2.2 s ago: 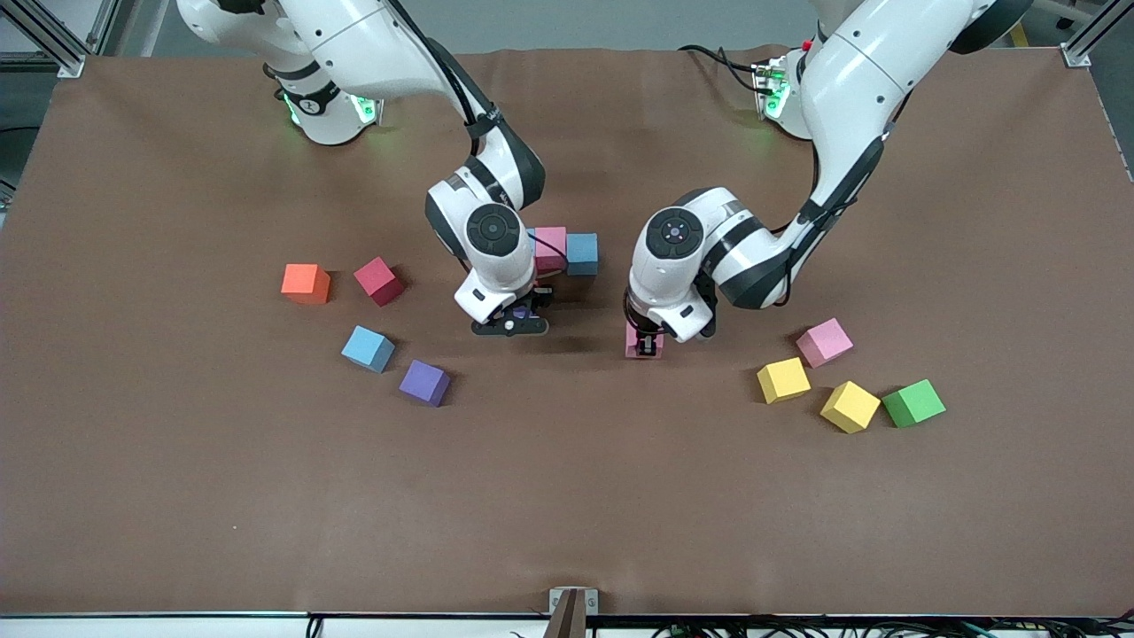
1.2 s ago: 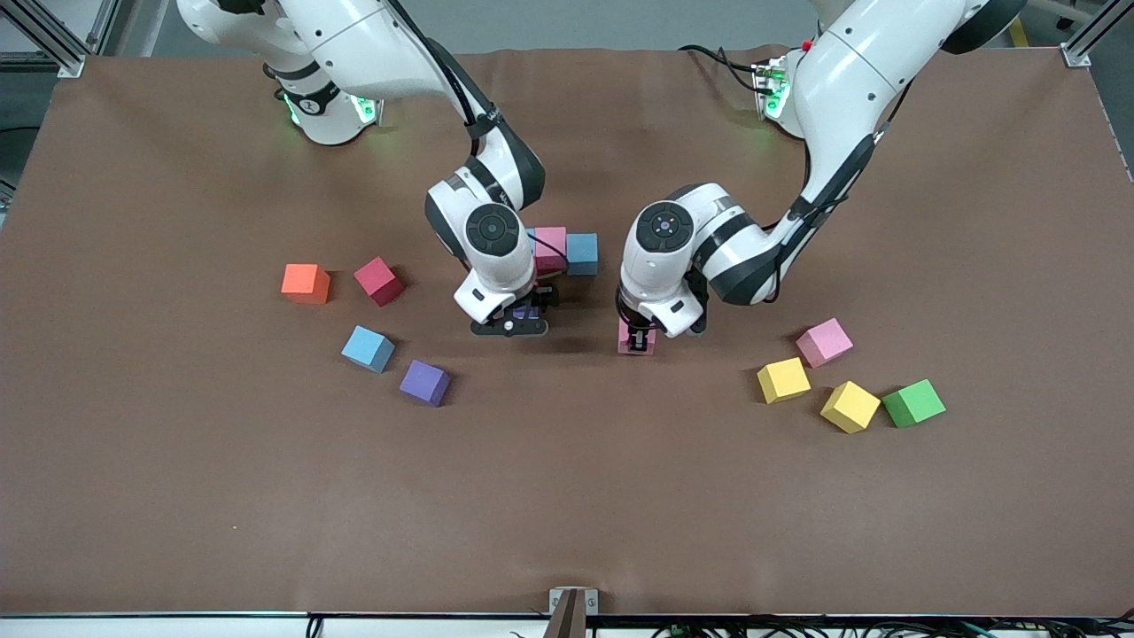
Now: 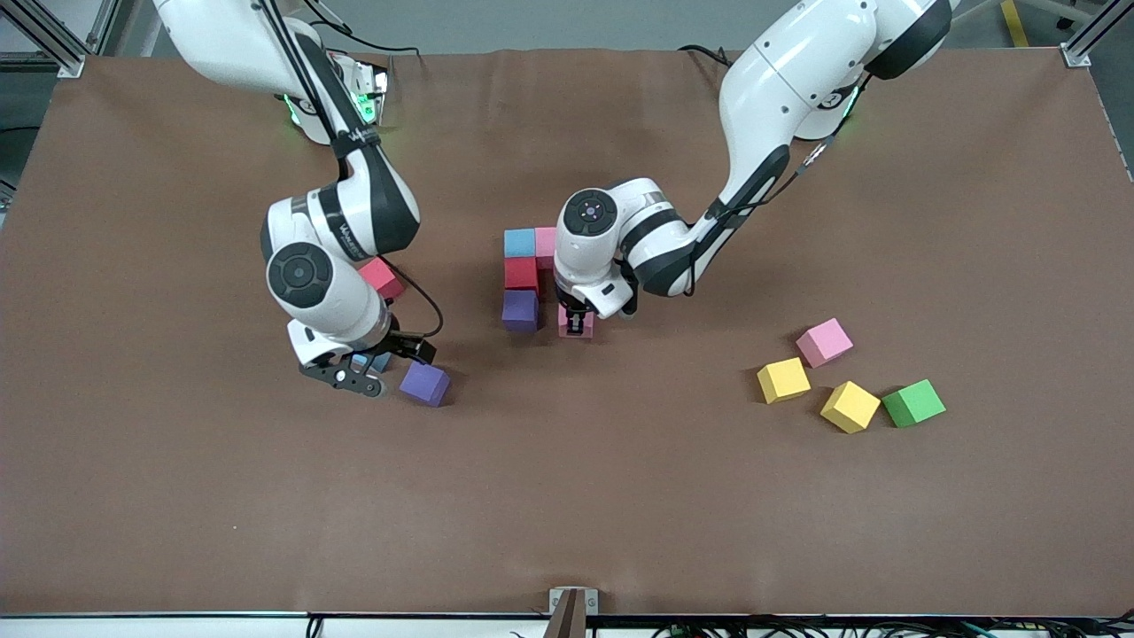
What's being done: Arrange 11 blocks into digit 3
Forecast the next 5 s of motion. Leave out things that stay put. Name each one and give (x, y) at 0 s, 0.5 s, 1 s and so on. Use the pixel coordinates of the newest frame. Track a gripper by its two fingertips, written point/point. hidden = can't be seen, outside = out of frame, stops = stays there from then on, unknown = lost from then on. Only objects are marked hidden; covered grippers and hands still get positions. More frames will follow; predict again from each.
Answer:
pink block: (576, 319) (565, 320) (559, 318) stops
purple block: (423, 383) (423, 383) (423, 383) (425, 383) (452, 381) (487, 374) (505, 364) (513, 357) stops
robot's left gripper: (573, 329)/(574, 305) (559, 329)/(560, 306) (555, 328)/(556, 305) (552, 327)/(552, 304) (551, 327)/(551, 304) (552, 331)/(552, 297) (554, 330)/(556, 286) (592, 335)/(596, 289) (657, 364)/(670, 318) (717, 385)/(744, 345) (764, 386)/(809, 366)
robot's right gripper: (373, 342)/(421, 357) (386, 376)/(430, 395) (393, 383)/(436, 402) (398, 376)/(434, 393) (427, 378)/(453, 389) (472, 371)/(501, 372) (491, 357)/(520, 356) (500, 350)/(529, 348) stops

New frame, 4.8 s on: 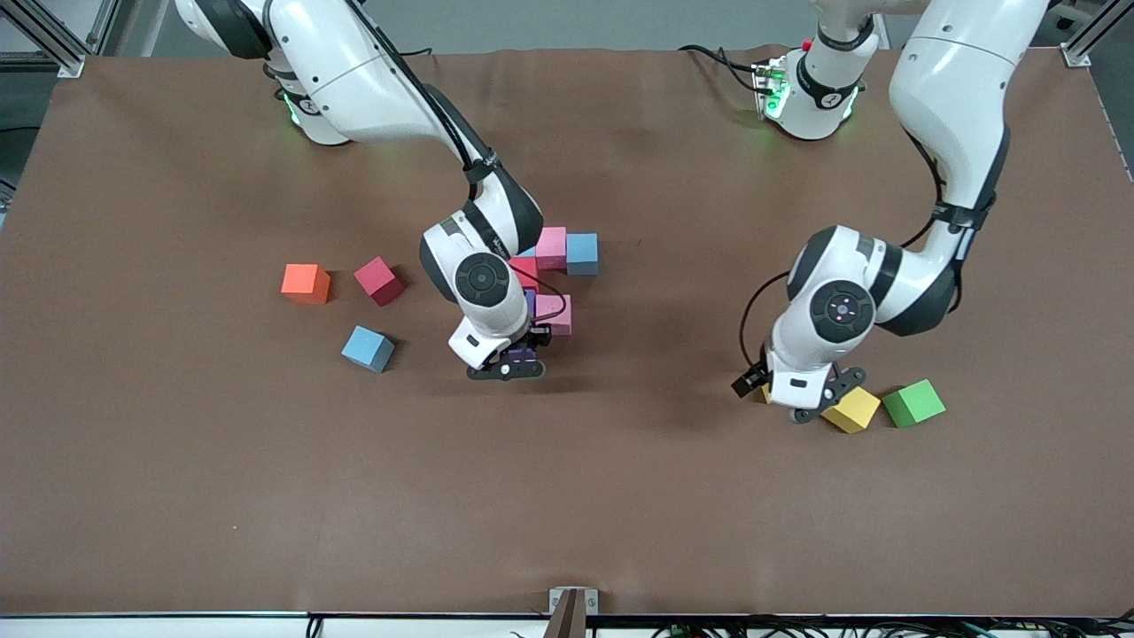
yellow block: (783, 379) (783, 379) (783, 379) (783, 379) (776, 381) (759, 384) (733, 377) (697, 364) (647, 343) (621, 330) (605, 321)
robot's left gripper: (746, 386)/(785, 358) (766, 388)/(813, 375) (769, 384)/(815, 373) (765, 387)/(810, 376) (771, 388)/(799, 379) (754, 392)/(776, 374) (733, 388)/(745, 362) (699, 378)/(702, 349) (651, 353)/(648, 324) (611, 340)/(610, 313) (600, 331)/(600, 304)
robot's right gripper: (500, 345)/(529, 344) (491, 350)/(537, 350) (485, 356)/(531, 354) (489, 353)/(535, 351) (486, 348)/(532, 346) (487, 346)/(533, 344) (487, 342)/(533, 340) (491, 343)/(537, 342) (452, 351)/(503, 357) (334, 352)/(381, 372) (332, 336)/(373, 355)

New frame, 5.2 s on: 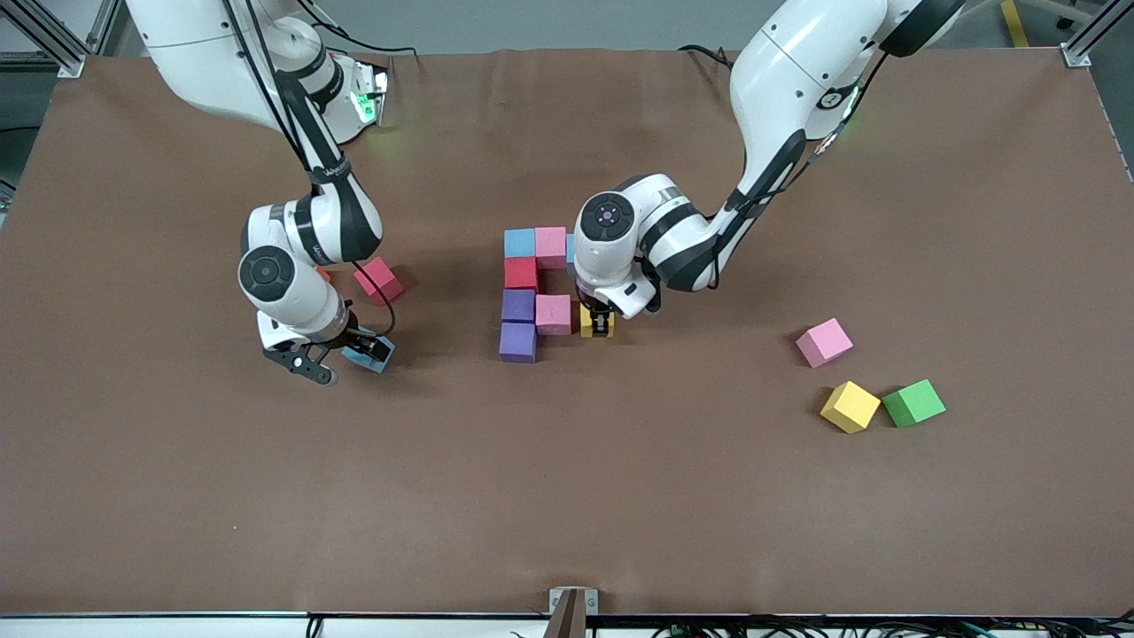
blue block: (367, 349) (368, 351) (387, 358) (436, 374) (485, 390) (511, 395) (517, 390) (517, 388) stops
robot's left gripper: (598, 329)/(597, 302) (593, 328)/(592, 301) (588, 327)/(587, 301) (586, 331)/(585, 296) (595, 344)/(592, 300) (617, 344)/(615, 297) (691, 374)/(695, 324) (790, 391)/(806, 342) (842, 402)/(865, 357) (847, 421)/(871, 380) (851, 431)/(875, 392)
robot's right gripper: (335, 335)/(376, 353) (347, 344)/(373, 353) (364, 353)/(387, 358) (423, 371)/(449, 372) (471, 387)/(497, 385) (494, 393)/(520, 390) (501, 384)/(526, 382) stops

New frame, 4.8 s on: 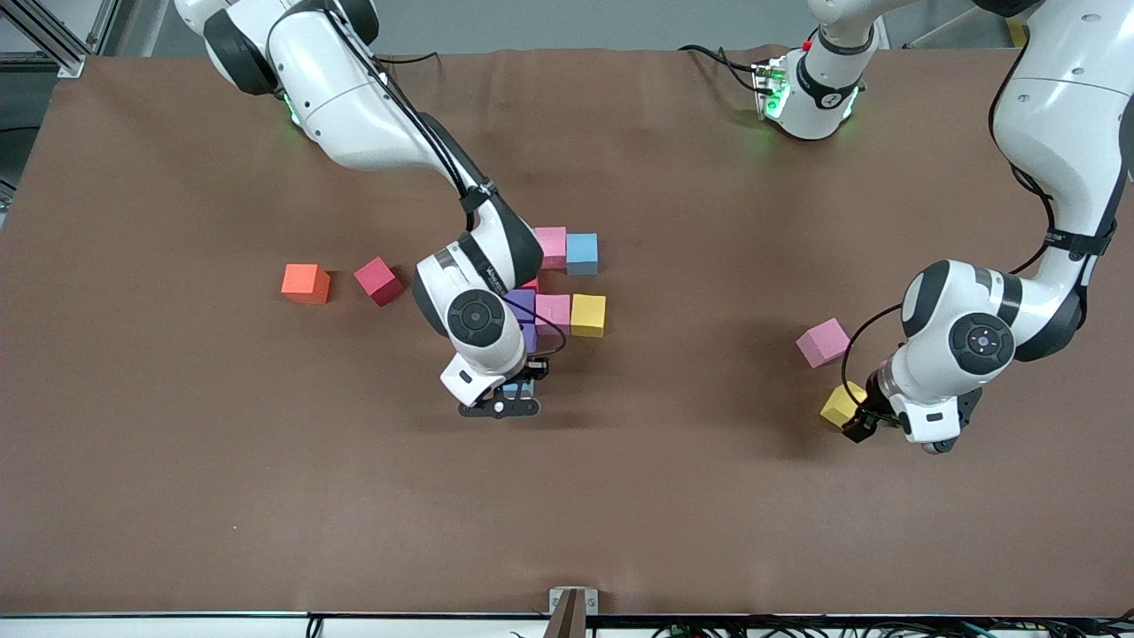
yellow block: (850, 406) (850, 406) (849, 406) (842, 408) (799, 409) (731, 405) (667, 395) (629, 388) (600, 378) (576, 370) (563, 370)
robot's left gripper: (851, 429)/(874, 389) (852, 430)/(875, 391) (848, 428)/(871, 390) (845, 423)/(859, 400) (812, 426)/(822, 402) (729, 418)/(733, 391) (673, 411)/(675, 385) (628, 401)/(629, 375) (598, 387)/(601, 361) (576, 383)/(578, 358) (565, 384)/(565, 358)
robot's right gripper: (499, 376)/(524, 376) (500, 374)/(524, 373) (501, 372)/(526, 371) (503, 370)/(527, 368) (503, 369)/(528, 368) (501, 369)/(529, 367) (489, 368)/(536, 364) (488, 367)/(537, 362) (351, 383)/(406, 385) (211, 365)/(270, 372) (151, 322)/(215, 325)

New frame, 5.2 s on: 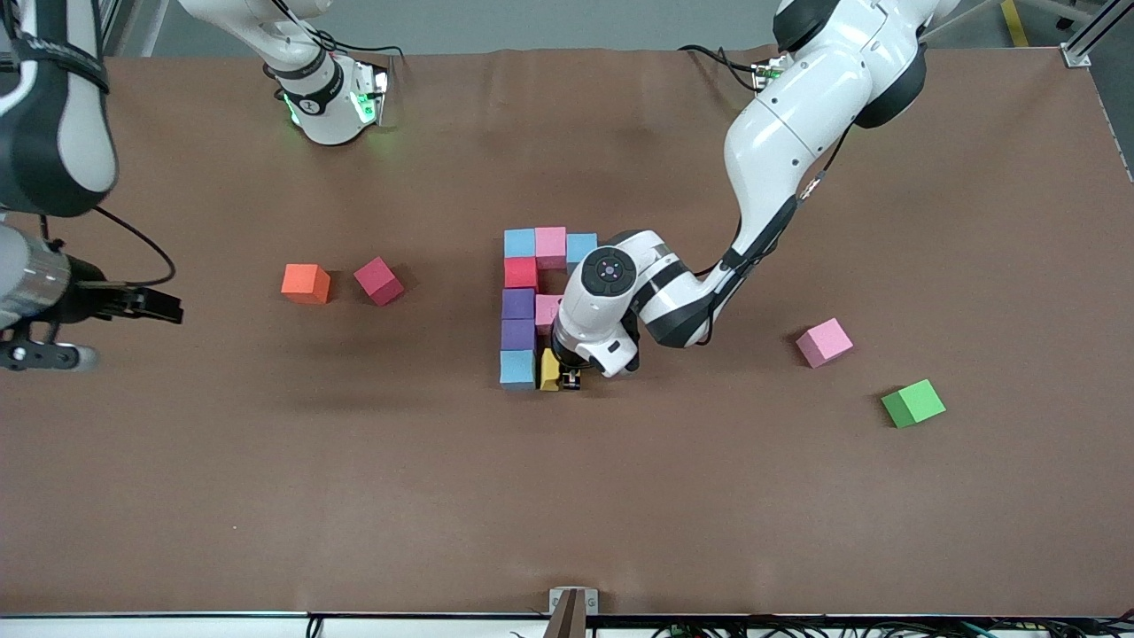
pink block: (824, 342) (824, 342) (824, 342) (824, 342) (824, 342) hidden (824, 342) (824, 342) (824, 342) (812, 349) (791, 362)
robot's left gripper: (562, 383)/(561, 358) (561, 384)/(560, 358) (562, 395)/(561, 351) (574, 394)/(575, 348) (636, 391)/(647, 342) (746, 363)/(774, 321) (810, 359)/(845, 329) (818, 356)/(854, 329) (811, 357)/(847, 333) (810, 355)/(844, 332) (800, 364)/(818, 345)
robot's right gripper: (114, 313)/(179, 316) (74, 294)/(143, 298) (63, 293)/(133, 298) (44, 284)/(117, 288) (49, 284)/(120, 288) (46, 278)/(117, 282) (14, 256)/(88, 262) (10, 272)/(85, 278) (14, 269)/(88, 275) stops

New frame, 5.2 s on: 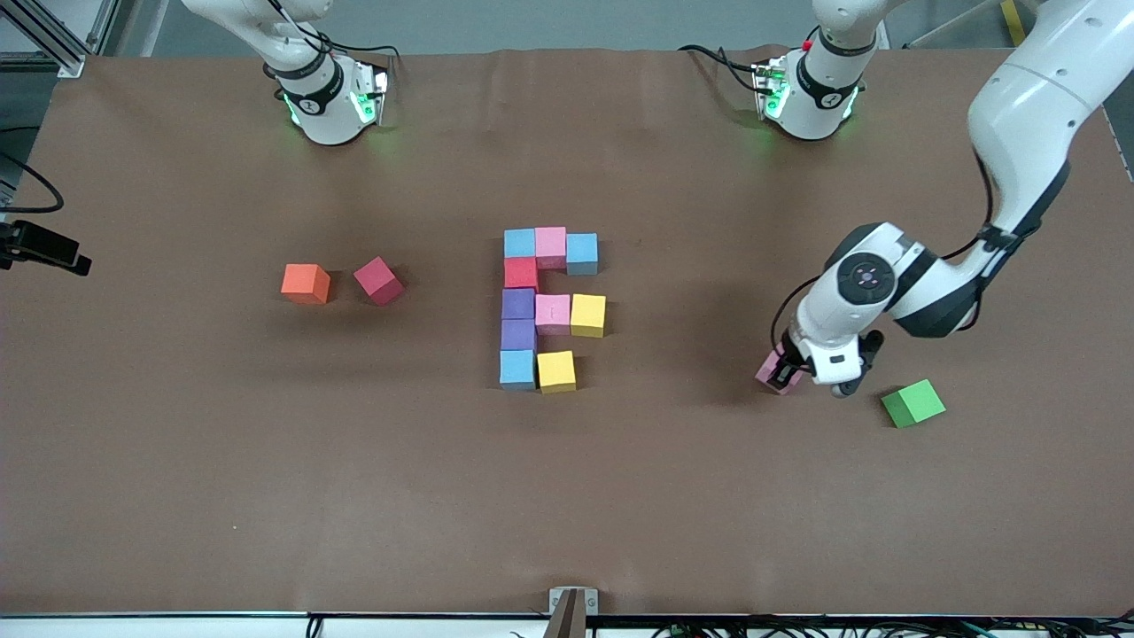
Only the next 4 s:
pink block: (781, 369) (710, 376) (659, 382) (627, 382) (608, 377) (591, 374) stops
robot's left gripper: (776, 380)/(790, 357) (709, 394)/(711, 367) (652, 397)/(649, 369) (621, 393)/(618, 366) (605, 391)/(601, 364) (590, 389)/(587, 362) (582, 388)/(580, 362) (579, 399)/(575, 356) (589, 399)/(584, 353)
robot's right gripper: (12, 262)/(86, 268) (16, 255)/(88, 261) (18, 255)/(90, 261) (17, 254)/(89, 261) (28, 258)/(100, 264) (37, 252)/(111, 254) (41, 240)/(114, 243) (35, 224)/(109, 227) (36, 213)/(109, 215)

